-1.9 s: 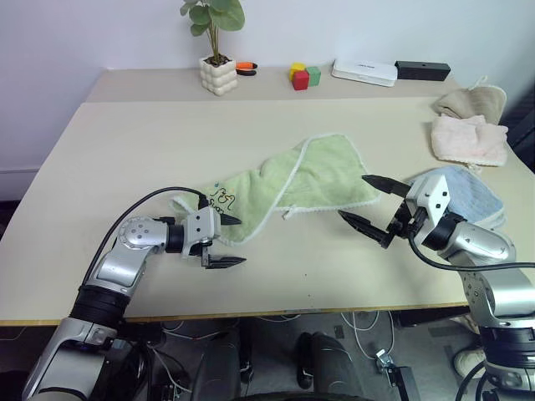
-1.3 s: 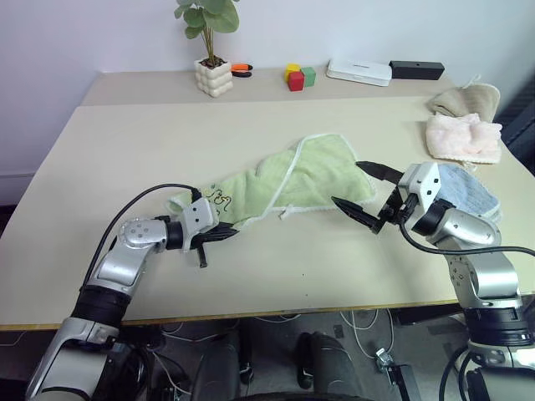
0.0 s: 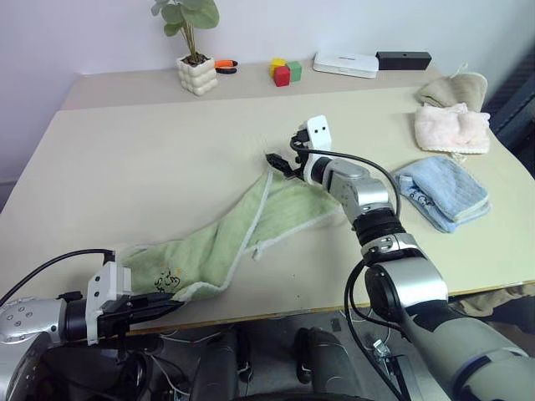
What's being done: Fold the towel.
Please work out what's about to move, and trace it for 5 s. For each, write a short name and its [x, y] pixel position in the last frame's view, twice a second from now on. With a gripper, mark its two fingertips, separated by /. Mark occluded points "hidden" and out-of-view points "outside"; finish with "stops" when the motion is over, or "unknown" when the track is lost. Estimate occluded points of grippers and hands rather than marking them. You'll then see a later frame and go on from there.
light green towel: [232, 238] [230, 237] [237, 209] [251, 140] [261, 138] [264, 182] [273, 185] [272, 186] [268, 188] [251, 184] [257, 181]
left gripper: [179, 296]/[185, 302] [183, 293]/[189, 300] [179, 247]/[184, 253] [153, 107]/[157, 113] [160, 140]/[163, 153] [163, 180]/[168, 186] [165, 185]/[170, 191] [167, 184]/[172, 190] [164, 184]/[169, 189] [155, 154]/[160, 160] [159, 159]/[164, 166]
right gripper: [293, 140]/[267, 155] [273, 146]/[263, 163] [296, 137]/[292, 142] [351, 82]/[347, 87] [370, 98]/[362, 105] [359, 162]/[340, 178] [361, 174]/[353, 214] [356, 196]/[361, 226] [355, 196]/[360, 201] [353, 172]/[357, 177] [351, 181]/[357, 188]

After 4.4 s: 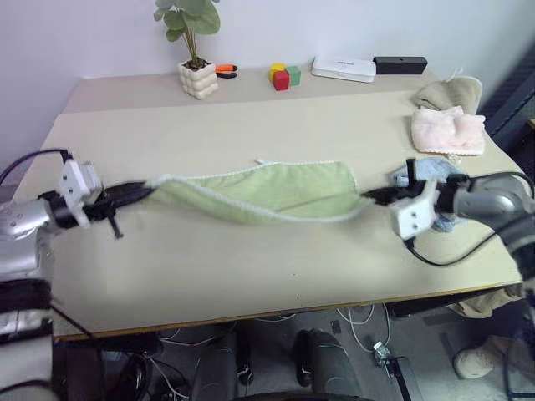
light green towel: [261, 193] [256, 182] [262, 180] [254, 208] [251, 200] [247, 196] stops
left gripper: [151, 183]/[155, 189] [158, 158]/[163, 164] [161, 163]/[166, 170] [140, 221]/[146, 228] [135, 183]/[141, 186] [136, 176]/[143, 178] [137, 179]/[144, 180] [125, 174]/[155, 184] [144, 147]/[159, 152] [174, 131]/[177, 133] [146, 148]/[150, 150]
right gripper: [360, 194]/[364, 198] [351, 180]/[357, 186] [349, 189]/[357, 197] [378, 231]/[379, 237] [368, 194]/[369, 200] [354, 180]/[353, 185] [348, 174]/[345, 180] [345, 159]/[334, 193] [325, 142]/[318, 159] [303, 135]/[300, 138] [320, 157]/[316, 160]

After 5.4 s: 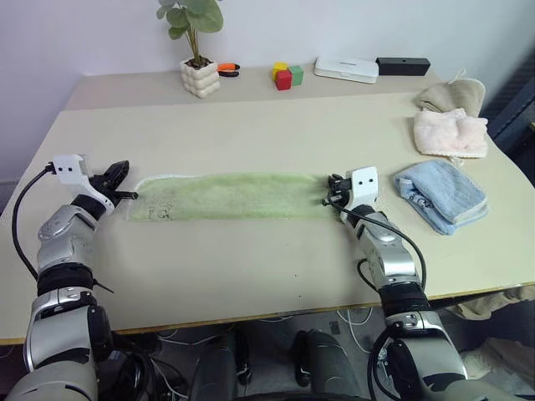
light green towel: [243, 196] [243, 196] [243, 196] [243, 196] [261, 196] [262, 196] [247, 195] stops
left gripper: [125, 161]/[129, 163] [156, 155]/[173, 171] [177, 163]/[189, 191] [183, 175]/[193, 209] [181, 174]/[193, 210] [180, 170]/[192, 205] [180, 171]/[193, 206] [175, 175]/[191, 211] [176, 173]/[191, 208] [176, 184]/[184, 209] [176, 194]/[177, 211]
right gripper: [334, 175]/[329, 177] [363, 170]/[359, 178] [349, 198]/[359, 217] [346, 201]/[352, 215] [370, 192]/[372, 200] [343, 182]/[341, 187] [288, 185]/[283, 190] [270, 195]/[265, 200] [261, 195]/[242, 220] [267, 192]/[252, 210] [273, 188]/[261, 201]

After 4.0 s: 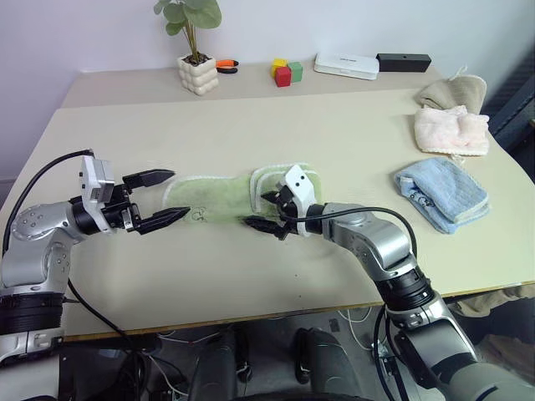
light green towel: [243, 196] [243, 196] [243, 196] [244, 196] [249, 196] [253, 196] [270, 193] [289, 191] [299, 192] stops
left gripper: [176, 173]/[191, 208] [176, 184]/[184, 209] [176, 194]/[177, 211] [172, 193]/[172, 204] [178, 198]/[177, 208] [183, 202]/[182, 212] [233, 192]/[234, 198] [293, 180]/[296, 184] [326, 193]/[336, 201] [327, 190]/[341, 209] [298, 157]/[303, 162]
right gripper: [261, 195]/[242, 220] [267, 192]/[252, 210] [273, 188]/[261, 201] [278, 179]/[261, 197] [284, 177]/[269, 206] [290, 175]/[276, 214] [320, 175]/[304, 211] [356, 175]/[338, 209] [380, 173]/[357, 206] [378, 151]/[351, 181] [332, 147]/[323, 154]

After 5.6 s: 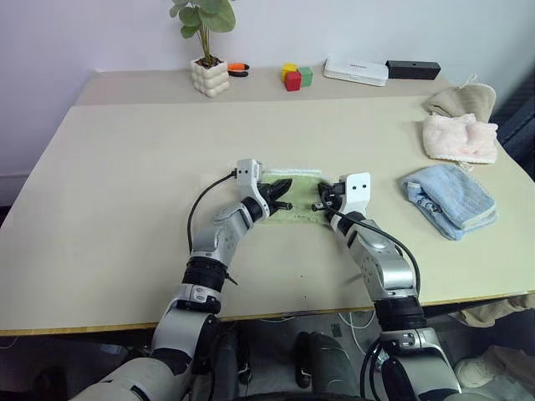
light green towel: [296, 195] [296, 195] [296, 195] [298, 196] [301, 196] [311, 196] [322, 195] [248, 184] [122, 167] [125, 173] [133, 176]
left gripper: [289, 179]/[293, 180] [268, 162]/[286, 157] [262, 179]/[272, 179] [267, 188]/[274, 190] [257, 192]/[263, 193] [287, 191]/[295, 189] [296, 192]/[300, 192] [226, 187]/[229, 189] [108, 184]/[111, 185] [118, 192]/[120, 196] [131, 196]/[132, 203]
right gripper: [323, 182]/[318, 185] [346, 159]/[316, 167] [352, 143]/[319, 159] [352, 151]/[323, 173] [358, 164]/[333, 193] [372, 176]/[351, 208] [377, 184]/[356, 217] [372, 183]/[352, 217] [363, 180]/[346, 215] [367, 174]/[352, 211] [376, 166]/[361, 206]

